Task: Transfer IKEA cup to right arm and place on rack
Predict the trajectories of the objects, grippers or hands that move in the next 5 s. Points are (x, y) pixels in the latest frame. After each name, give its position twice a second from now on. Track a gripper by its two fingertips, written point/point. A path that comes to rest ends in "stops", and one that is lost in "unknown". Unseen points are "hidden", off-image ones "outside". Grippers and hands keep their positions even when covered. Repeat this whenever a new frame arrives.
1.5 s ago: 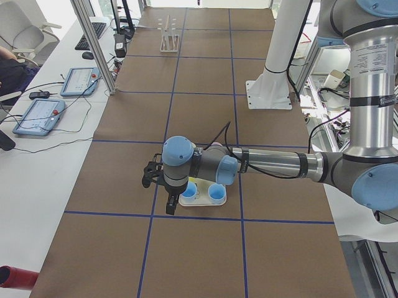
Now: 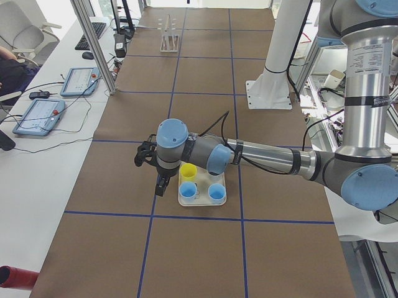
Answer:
light blue cup: (188, 192) (188, 192) (188, 192) (188, 192) (188, 192) (188, 192) (179, 187) (158, 177) (142, 149) (145, 117) (148, 86)
robot's left gripper: (163, 193)/(171, 173) (171, 190)/(176, 171) (180, 199)/(183, 180) (183, 199)/(185, 185) (186, 202)/(188, 188) (189, 200)/(189, 197) (186, 193)/(186, 192) (159, 182)/(159, 182) (134, 148)/(134, 148) (146, 112)/(146, 112) (154, 92)/(154, 92)
robot's right gripper: (189, 5)/(189, 1) (186, 9)/(186, 5) (184, 7)/(184, 3) (185, 8)/(185, 4) (185, 8)/(185, 5) (185, 8)/(185, 5) (185, 8)/(184, 5) (179, 6)/(179, 3) (173, 13)/(173, 9) (168, 22)/(170, 19) (166, 31)/(169, 31)

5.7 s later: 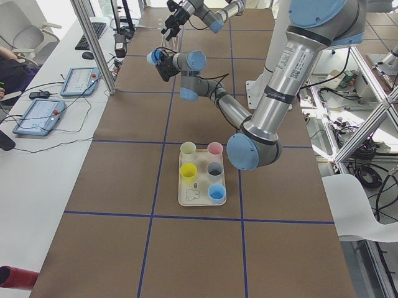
light blue cup: (155, 57) (160, 51) (166, 45) (171, 43) (175, 41) (178, 40) (178, 40) (176, 38) (174, 35) (167, 27) (156, 15)
robot's left gripper: (161, 63)/(161, 63) (163, 56)/(163, 56) (172, 51)/(171, 51) (177, 49)/(177, 49) (182, 46)/(182, 46) (184, 44)/(184, 44) (184, 44)/(184, 44) (184, 45)/(183, 44) (186, 47)/(181, 42) (189, 50)/(180, 41) (188, 56)/(180, 44)
robot's right gripper: (163, 36)/(168, 43) (165, 31)/(169, 42) (170, 30)/(174, 44) (171, 31)/(174, 45) (171, 32)/(175, 46) (172, 33)/(176, 47) (173, 34)/(176, 48) (173, 34)/(176, 48) (171, 36)/(173, 46) (161, 25)/(164, 36) (150, 12)/(153, 21)

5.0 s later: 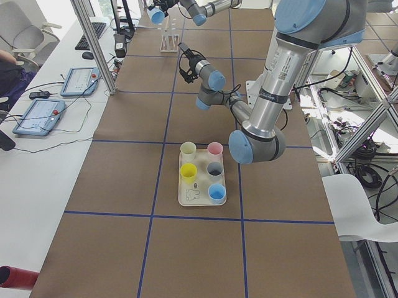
light blue cup: (156, 15) hidden hidden hidden hidden hidden (179, 0) (176, 4) (173, 8) (173, 10) (174, 12)
robot's left gripper: (188, 55)/(180, 44) (180, 70)/(172, 56) (170, 81)/(164, 64) (165, 96)/(161, 77) (155, 114)/(155, 94) (147, 134)/(150, 114) (143, 143)/(148, 124) (142, 147)/(147, 127) stops
robot's right gripper: (150, 13)/(154, 23) (150, 2)/(153, 8) outside outside outside outside outside (174, 5)/outside (169, 11)/(171, 5) (169, 14)/(171, 8) (171, 16)/(172, 10)

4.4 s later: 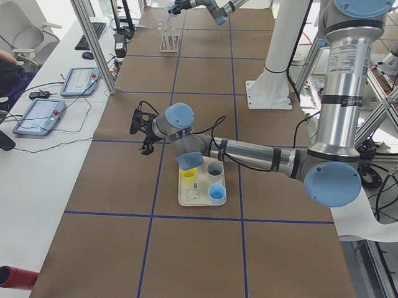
light blue cup: (173, 10) (174, 12) (174, 13) (175, 15) (175, 19) (175, 22) stops
robot's left gripper: (142, 149)/(146, 129) (142, 149)/(146, 130) (142, 149)/(146, 130) (142, 150)/(146, 130) (141, 149)/(146, 129) (142, 155)/(148, 136) (150, 175)/(160, 159) (168, 182)/(177, 167) (180, 183)/(189, 169) (186, 182)/(190, 176) (184, 176)/(185, 176)
robot's right gripper: (169, 13)/(170, 7) (170, 16)/(172, 10) (171, 18)/(173, 12) (171, 18)/(173, 12) (172, 19)/(174, 11) (173, 14)/(173, 7) (174, 6)/(175, 3) (173, 3)/(175, 5) outside/(173, 5) stops

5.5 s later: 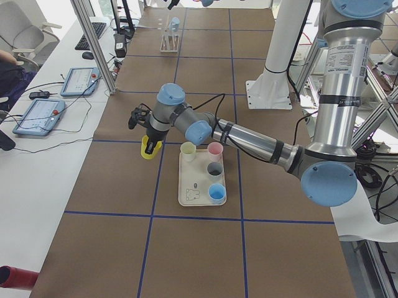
yellow cup: (150, 148) (135, 119) (143, 93) (150, 66) (159, 50) (170, 44) (180, 38) (183, 36) (185, 34) (185, 31) (182, 28)
robot's left gripper: (153, 158)/(153, 158) (134, 117)/(134, 117) (142, 84)/(142, 83) (153, 66)/(152, 66) (166, 56)/(166, 55) (179, 47)/(179, 46) (185, 43)/(185, 42) (187, 40)/(186, 40) (189, 38)/(189, 38) (190, 37)/(190, 37) (192, 38)/(189, 34)
robot's right gripper: (165, 2)/(169, 9) (164, 13)/(169, 21) (167, 22)/(171, 33) (171, 25)/(175, 37) (174, 24)/(178, 37) (176, 24)/(180, 38) (177, 25)/(181, 39) (179, 27)/(182, 41) (179, 27)/(183, 41) (179, 28)/(182, 41) (178, 30)/(180, 40)

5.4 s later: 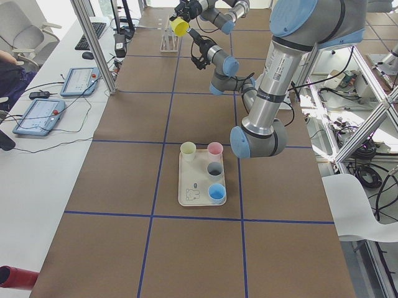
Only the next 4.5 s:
yellow cup: (180, 26) (165, 16) (151, 5) (150, 6) (153, 8) (155, 9) (158, 11) (159, 12) (160, 14) (161, 15)
robot's left gripper: (195, 40)/(188, 30) (192, 45)/(184, 33) (181, 61)/(176, 45) (170, 77)/(167, 58) (169, 97)/(168, 79) (172, 108)/(172, 90) stops
robot's right gripper: (172, 23)/(174, 33) (158, 9)/(161, 18) (144, 1)/(147, 6) (145, 8)/(147, 7) (148, 12)/(149, 8) (151, 9)/(152, 4) (153, 13)/(154, 7) (155, 16)/(156, 11) stops

